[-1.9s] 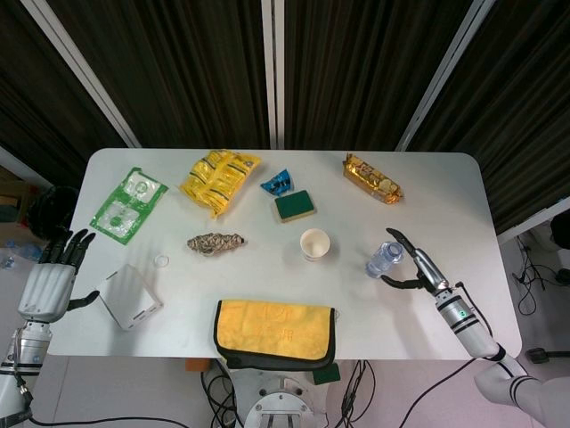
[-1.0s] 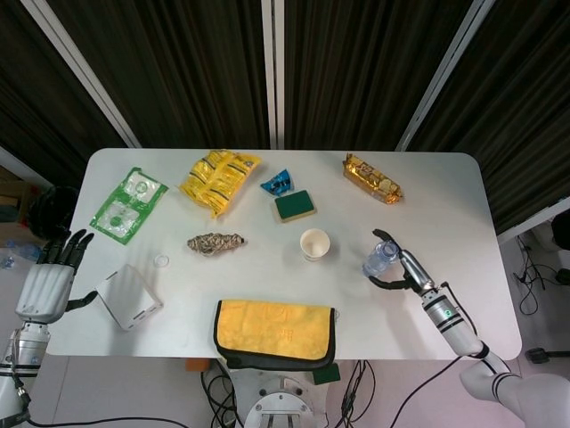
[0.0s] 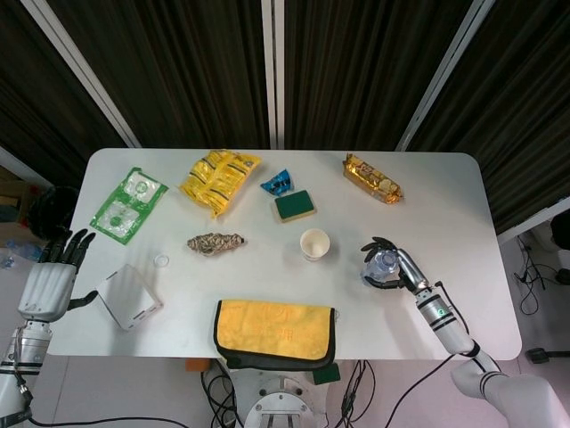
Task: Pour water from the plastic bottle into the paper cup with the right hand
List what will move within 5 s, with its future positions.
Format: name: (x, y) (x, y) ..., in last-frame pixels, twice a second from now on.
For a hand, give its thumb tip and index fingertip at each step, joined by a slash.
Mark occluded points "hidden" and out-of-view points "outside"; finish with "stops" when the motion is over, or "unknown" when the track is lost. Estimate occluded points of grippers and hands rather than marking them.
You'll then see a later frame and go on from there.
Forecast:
clear plastic water bottle: (379, 267) (385, 266) (395, 256) (393, 241) (382, 230) (364, 226) (354, 226) (348, 223) (348, 221) (348, 218) (349, 215)
left robot hand: (97, 292)/(94, 234) (96, 292)/(93, 234) (96, 293)/(94, 235) (94, 294)/(90, 235) (91, 294)/(86, 235) (89, 292)/(83, 235) (82, 292)/(73, 235) (78, 293)/(69, 235) stops
right robot hand: (364, 277)/(362, 250) (367, 271)/(368, 256) (376, 260)/(380, 250) (374, 248)/(379, 232) (367, 240)/(370, 218) (356, 237)/(355, 211) (351, 237)/(345, 211) (348, 235)/(339, 209) (347, 233)/(337, 207) (345, 230)/(334, 205) (343, 228)/(331, 202)

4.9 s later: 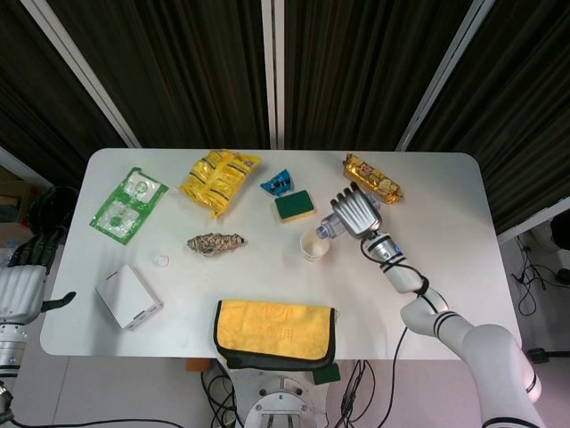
clear plastic water bottle: (349, 215) (348, 213) (349, 212) (351, 211) (349, 213) (353, 217) (369, 225) (380, 241) (378, 254) (376, 258) (375, 258)
left robot hand: (75, 292)/(64, 234) (75, 294)/(64, 234) (75, 294)/(65, 234) (76, 294)/(65, 235) (76, 294)/(65, 235) (76, 294)/(66, 235) (82, 295)/(74, 236) (90, 296)/(85, 237) (93, 296)/(90, 238) stops
right robot hand: (343, 228)/(331, 202) (342, 226)/(330, 202) (343, 225)/(331, 200) (344, 224)/(332, 199) (346, 226)/(334, 199) (348, 229)/(341, 201) (355, 237)/(357, 217) (360, 250)/(364, 239) (359, 261)/(363, 251) (358, 264)/(362, 254) (359, 268)/(358, 239)

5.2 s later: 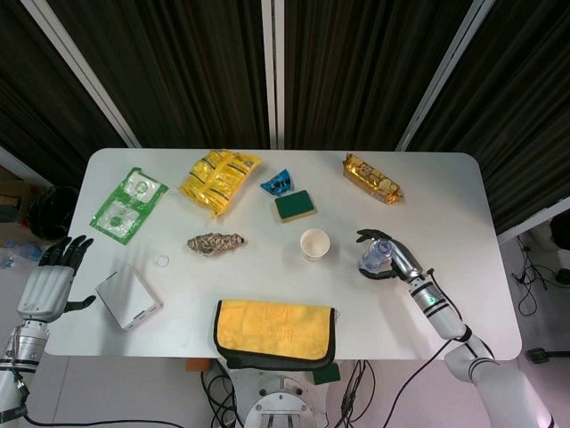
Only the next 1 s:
right robot hand: (359, 269)/(357, 233) (369, 276)/(370, 224) (414, 284)/(409, 232)

